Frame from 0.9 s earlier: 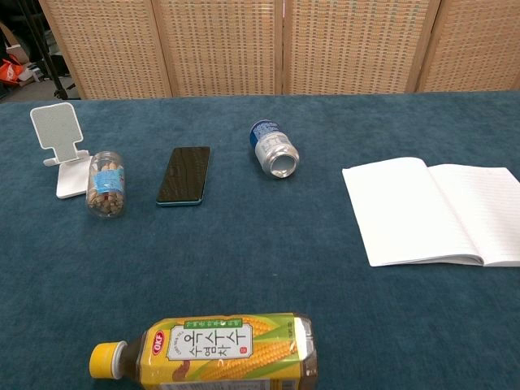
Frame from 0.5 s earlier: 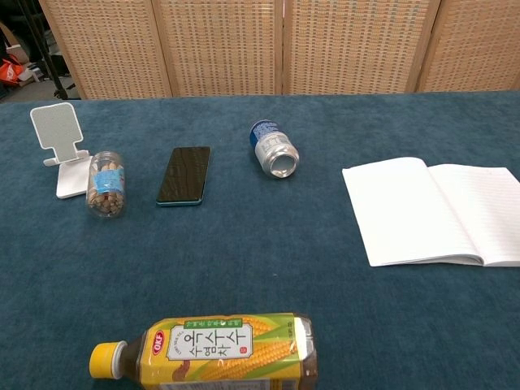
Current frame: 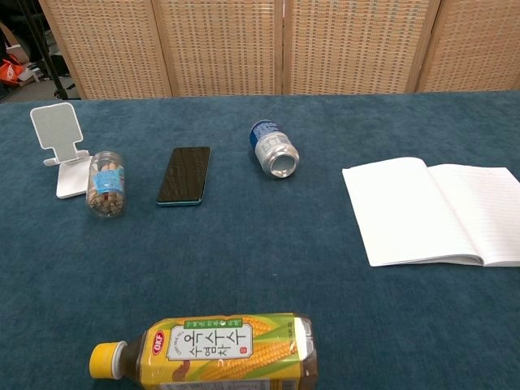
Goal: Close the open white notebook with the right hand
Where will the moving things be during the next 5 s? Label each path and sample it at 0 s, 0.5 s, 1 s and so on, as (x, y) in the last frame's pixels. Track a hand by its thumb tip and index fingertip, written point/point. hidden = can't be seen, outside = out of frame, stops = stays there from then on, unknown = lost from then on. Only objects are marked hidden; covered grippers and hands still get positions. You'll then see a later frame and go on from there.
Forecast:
white notebook with yellow spine: (449, 213) (449, 213) (449, 213) (449, 213) (449, 213) (449, 213) (449, 213) (449, 213) (449, 212) (451, 207) (456, 198)
right robot hand: outside (518, 268)/(499, 158) (472, 264)/(434, 169) (440, 260)/(409, 169) (427, 261)/(399, 175) (421, 264)/(395, 182) (417, 266)/(393, 187) (416, 266)/(392, 188) (414, 266)/(391, 190) (417, 255)/(396, 183) (426, 235)/(407, 172)

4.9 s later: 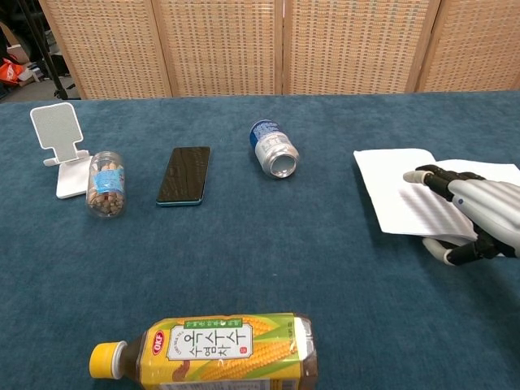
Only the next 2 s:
white notebook with yellow spine: (454, 201) (463, 190) (473, 181) (484, 176) (490, 175)
right robot hand: (422, 240)/(403, 177) (439, 215)/(423, 154) (458, 194)/(450, 129) (484, 184)/(487, 109) (503, 181)/(509, 101)

